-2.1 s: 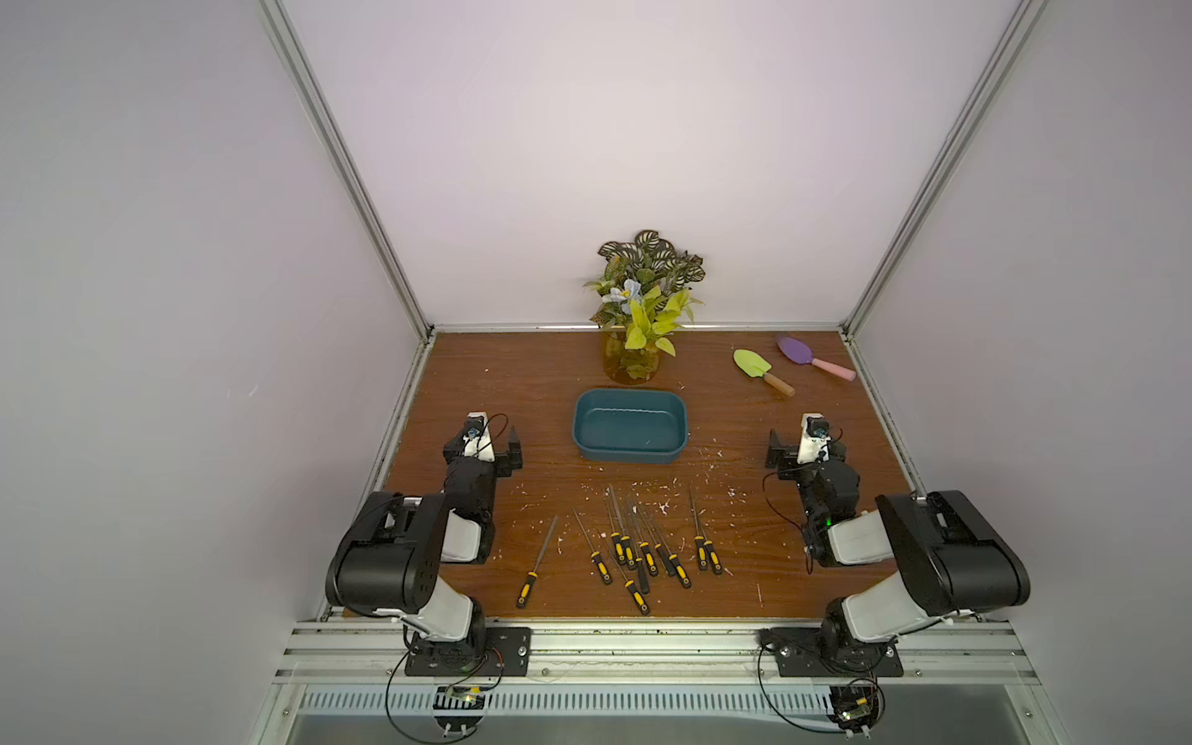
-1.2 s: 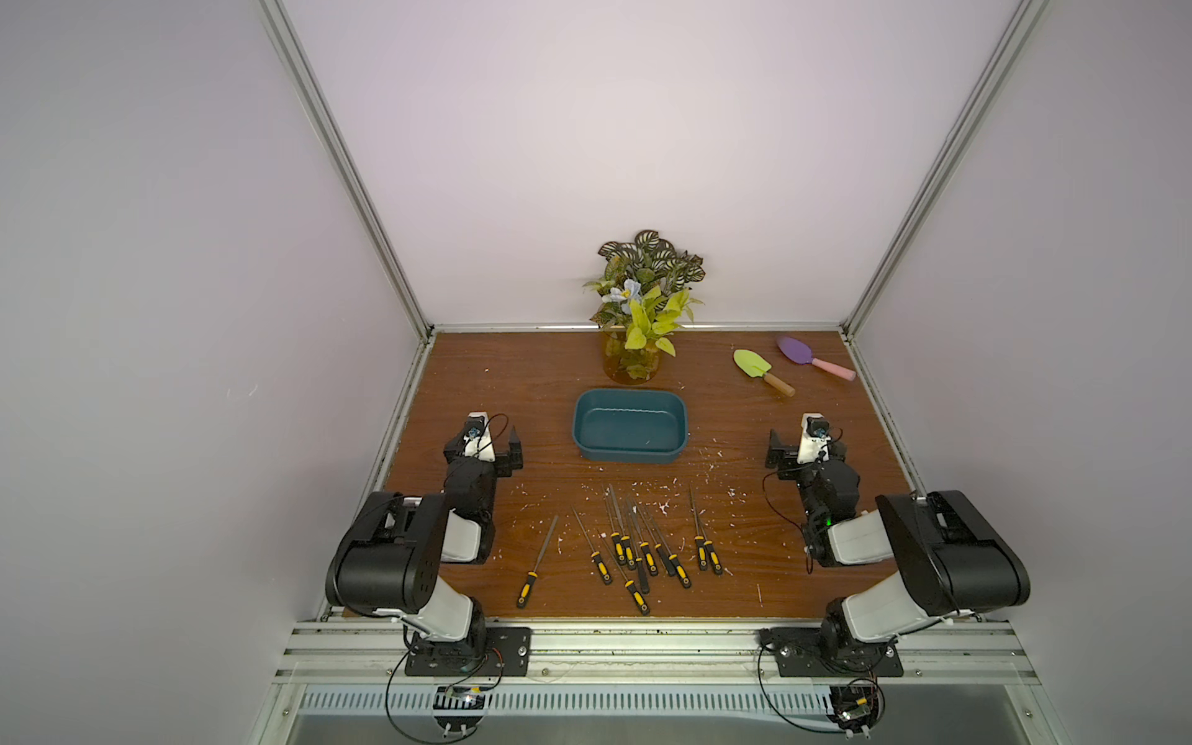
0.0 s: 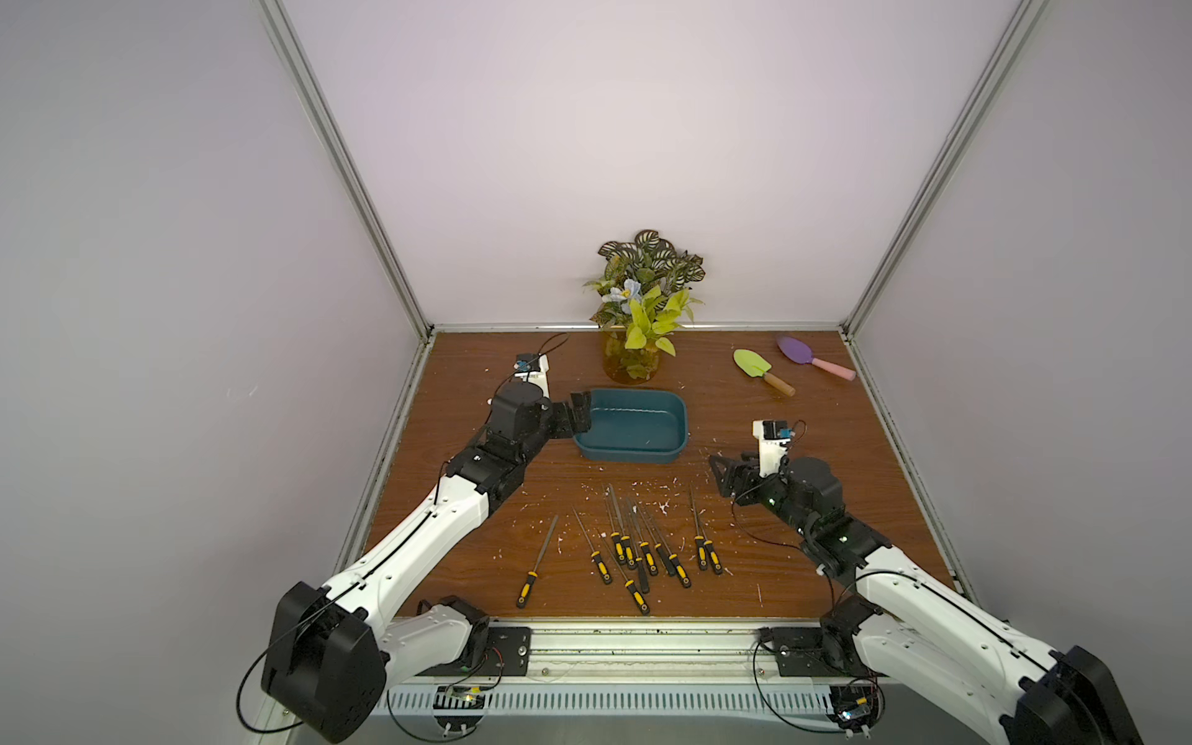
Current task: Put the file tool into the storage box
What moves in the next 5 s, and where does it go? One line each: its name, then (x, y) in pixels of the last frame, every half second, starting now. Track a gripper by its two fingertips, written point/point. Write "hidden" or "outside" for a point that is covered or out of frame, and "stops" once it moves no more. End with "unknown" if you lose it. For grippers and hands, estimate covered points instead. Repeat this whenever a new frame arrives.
yellow and black handled file: (710, 548) (710, 548) (710, 548) (711, 548) (711, 542) (716, 520) (701, 480) (645, 417) (636, 427) (632, 433) (635, 441)
left gripper: (559, 397)/(589, 391) (555, 416)/(582, 413) (551, 421)/(577, 418) (551, 421)/(575, 419) (551, 421)/(574, 419) (549, 420)/(574, 418) (549, 412)/(575, 407) (545, 393)/(571, 387) stops
right gripper: (710, 458)/(747, 456) (704, 506)/(734, 503) (703, 540)/(725, 535) (708, 546)/(724, 542) (707, 543)/(719, 539) (714, 522)/(725, 519) (698, 478)/(710, 473) (654, 427)/(661, 418) (643, 438)/(651, 429) (637, 443)/(647, 433) (638, 446)/(657, 430)

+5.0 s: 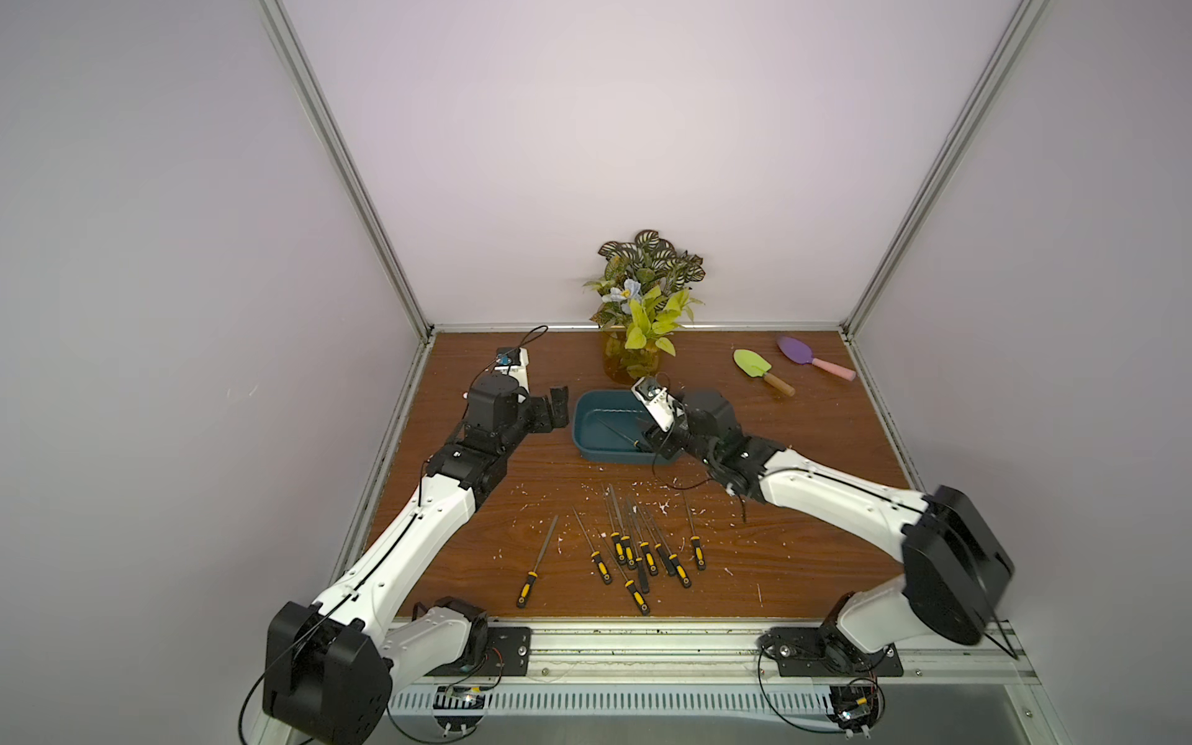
yellow and black handled file: (697, 540) (697, 540) (695, 540) (691, 540) (685, 540) (691, 541) (697, 541) (698, 540) (698, 504) (676, 462) (639, 415)
left gripper: (542, 393)/(566, 387) (568, 443)/(603, 441) (530, 462)/(588, 462) (508, 460)/(580, 461) (503, 458)/(576, 460) (504, 459)/(578, 461) (507, 460)/(579, 461) (507, 460)/(579, 460) (517, 441)/(590, 443) (516, 438)/(589, 439) (507, 445)/(579, 443)
right gripper: (635, 443)/(654, 427) (678, 492)/(708, 486) (686, 525)/(713, 519) (690, 539)/(713, 533) (679, 541)/(701, 535) (688, 543)/(704, 537) (696, 545)/(709, 540) (695, 548)/(708, 544) (699, 518)/(710, 513) (681, 477)/(691, 471) (648, 428)/(658, 421)

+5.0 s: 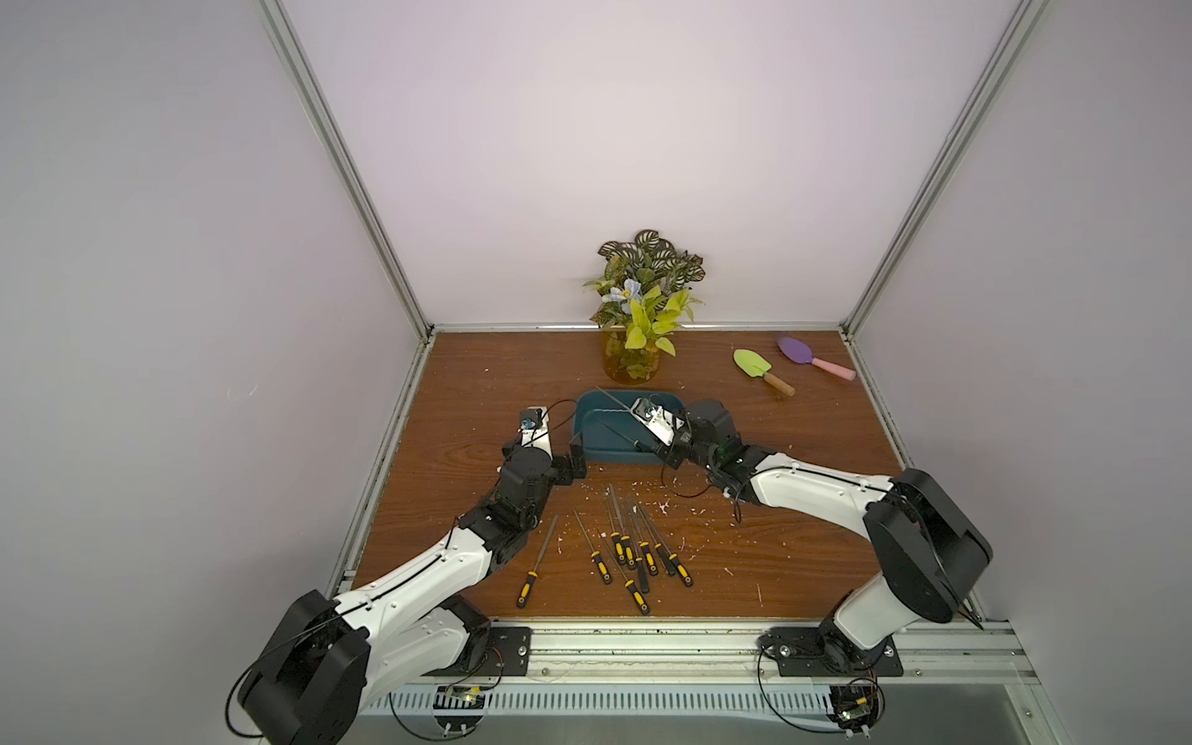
yellow and black handled file: (670, 557) (670, 557) (670, 557) (670, 557) (670, 557) (670, 557) (670, 557) (673, 555) (680, 548) (695, 522) (693, 474)
right gripper: (648, 428)/(658, 421) (637, 432)/(646, 423) (643, 438)/(662, 422) (677, 443)/(704, 435) (688, 498)/(715, 489) (684, 549)/(707, 538) (681, 573)/(701, 560) (678, 570)/(693, 560) (681, 558)/(693, 552) (695, 533)/(706, 528) (695, 487)/(706, 481)

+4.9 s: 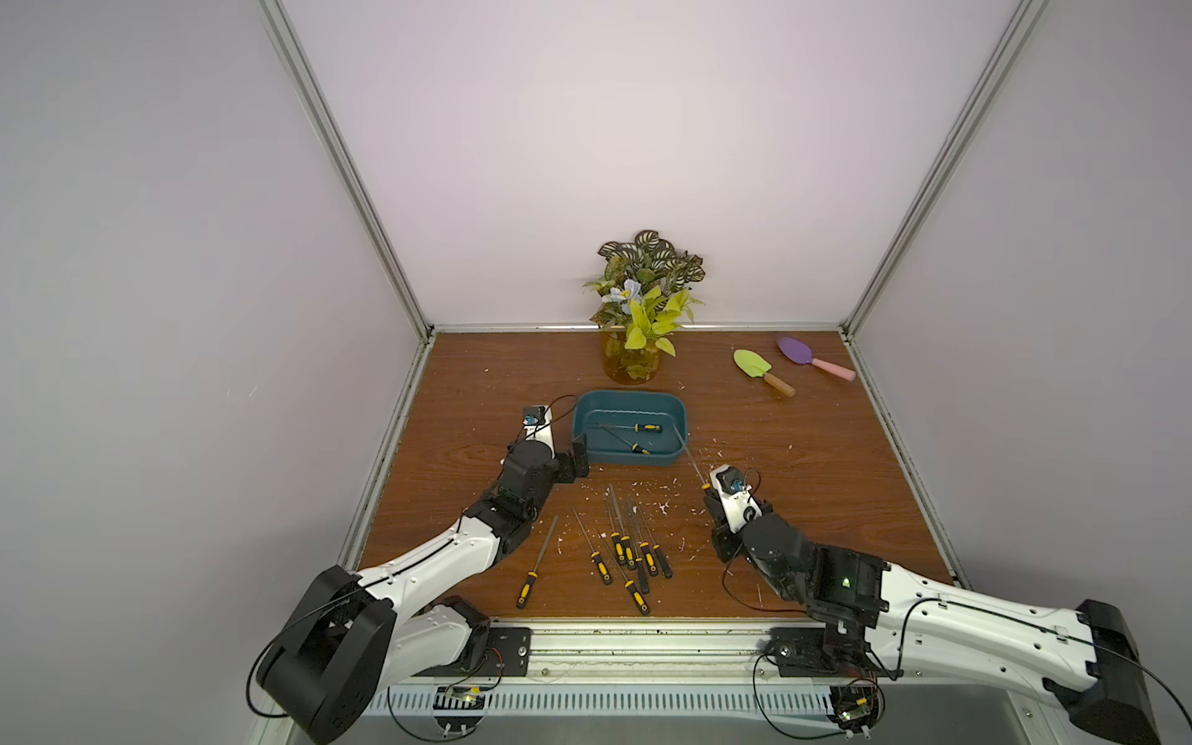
yellow and black handled file: (706, 488) (656, 436) (637, 423) (633, 426) (633, 433) stops
left gripper: (512, 443)/(583, 438) (503, 442)/(571, 435) (501, 441)/(568, 434) (502, 442)/(570, 435) (505, 443)/(574, 437) (538, 460)/(593, 456) (536, 502)/(585, 501) (527, 516)/(581, 516) (547, 509)/(595, 508) (560, 500)/(605, 496) (573, 487)/(616, 482)
right gripper: (706, 499)/(717, 494) (665, 454)/(674, 445) (645, 437)/(655, 428) (638, 434)/(649, 424) (635, 435)/(652, 423) (650, 462)/(675, 452) (660, 523)/(687, 514) (660, 552)/(682, 542) (661, 554)/(679, 546) (663, 553)/(676, 547) (670, 550)/(681, 544)

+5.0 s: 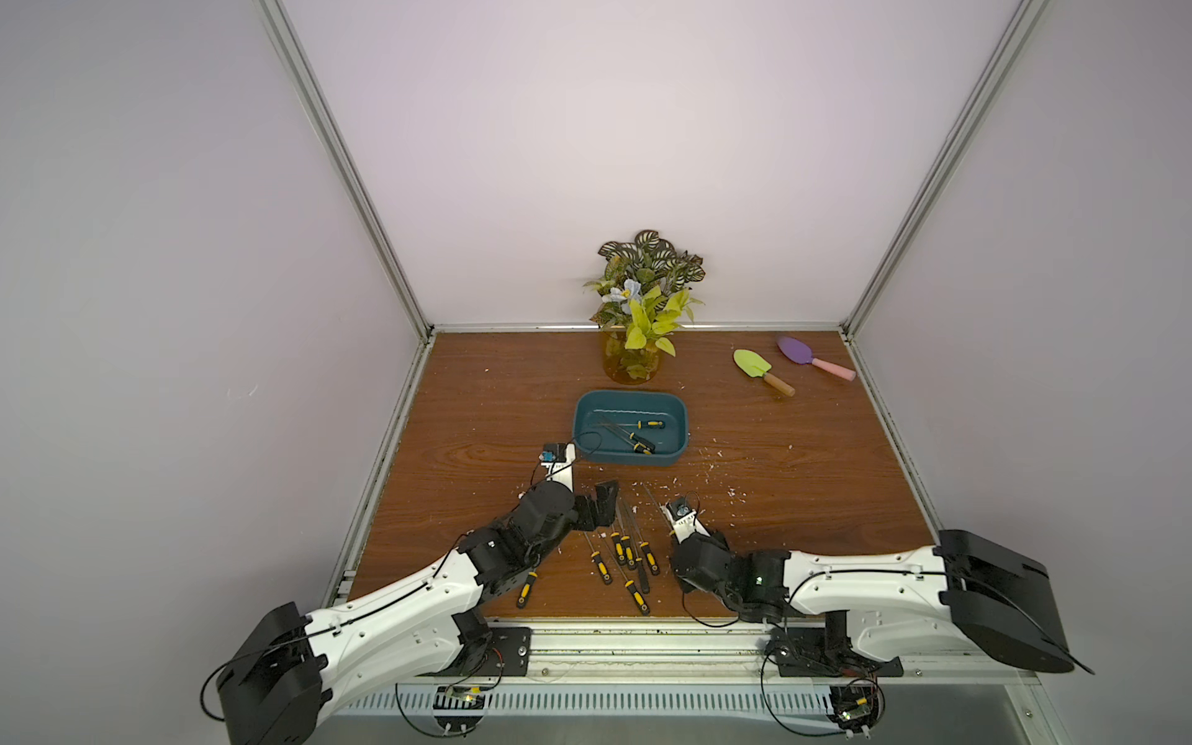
yellow and black handled file: (672, 542) (672, 471) (644, 438) (631, 429) (631, 431) (640, 438) stops
left gripper: (574, 486)/(617, 481) (596, 432)/(628, 427) (560, 426)/(590, 419) (554, 434)/(586, 430) (550, 436)/(584, 430) (558, 437)/(592, 431) (563, 443)/(600, 437) (556, 441)/(592, 435) stops
right gripper: (670, 549)/(682, 544) (672, 482)/(683, 477) (652, 453)/(661, 443) (638, 442)/(648, 432) (635, 444)/(645, 433) (637, 450)/(656, 435) (659, 490)/(683, 480) (643, 532)/(666, 522) (644, 544)/(665, 535) (646, 564)/(669, 553) (633, 568)/(654, 557)

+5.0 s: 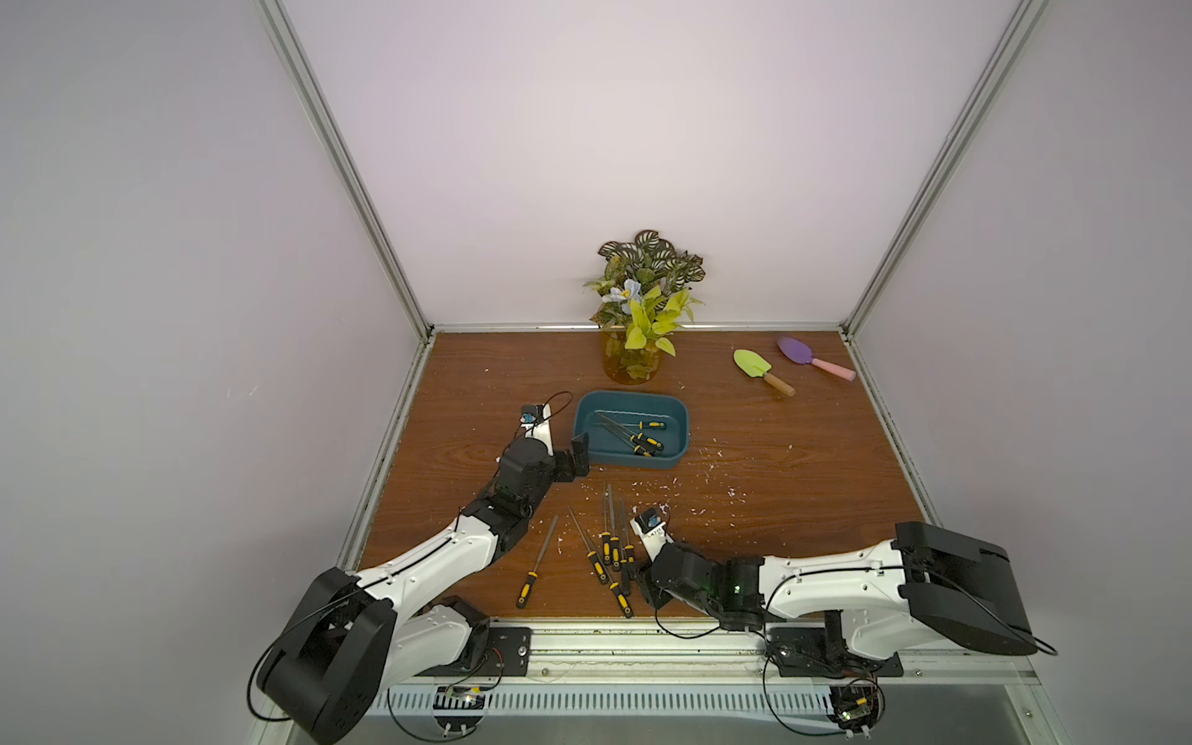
yellow and black handled file: (629, 551) (628, 551) (637, 543) (641, 538) (648, 520) (649, 460) (646, 418) (638, 421) (633, 423) stops
left gripper: (553, 440)/(587, 436) (554, 441)/(588, 437) (555, 441)/(589, 438) (555, 441)/(589, 438) (552, 439)/(584, 430) (559, 424)/(591, 412) (570, 426)/(602, 416) (564, 430)/(596, 421) stops
right gripper: (633, 568)/(654, 557) (628, 563)/(646, 554) (636, 552)/(649, 544) (640, 547)/(651, 539) (651, 534)/(662, 527) (657, 478)/(667, 471) (654, 432)/(663, 424) (645, 431)/(653, 421) (641, 432)/(648, 423) (635, 437)/(652, 421) (630, 479)/(655, 468)

